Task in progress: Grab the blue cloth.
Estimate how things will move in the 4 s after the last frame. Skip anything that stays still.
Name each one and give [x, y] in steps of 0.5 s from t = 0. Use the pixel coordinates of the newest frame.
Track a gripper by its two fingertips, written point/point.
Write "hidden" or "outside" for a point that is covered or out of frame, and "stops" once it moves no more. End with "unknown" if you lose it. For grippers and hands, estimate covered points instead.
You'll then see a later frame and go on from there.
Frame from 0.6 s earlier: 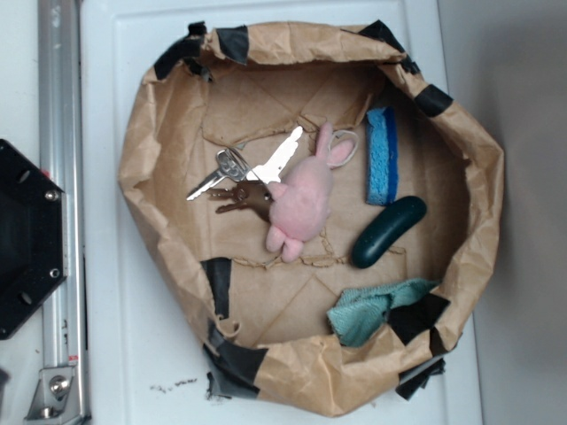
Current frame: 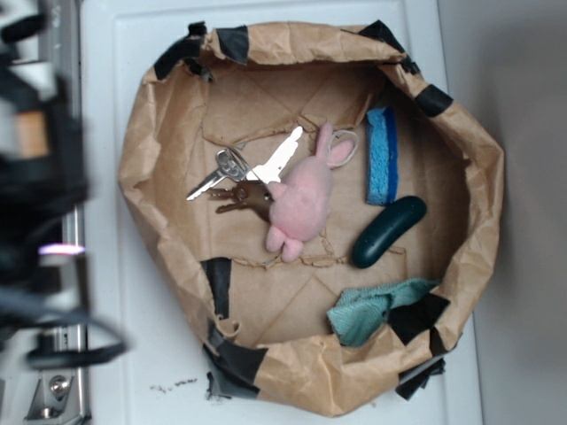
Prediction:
blue-green cloth: [374, 307] [376, 314] [378, 321] [379, 327] [377, 335] [386, 336] [386, 336] [371, 280] [351, 232]
blue sponge: [382, 156] [382, 156] [382, 156] [380, 155] [372, 151] [368, 151] [368, 151] hidden hidden
black robot gripper: outside outside outside [340, 297]/[401, 298] [337, 301]/[390, 305] [360, 314]/[389, 319] [363, 314]/[385, 319] [348, 261]/[370, 266] [337, 217]/[359, 221]

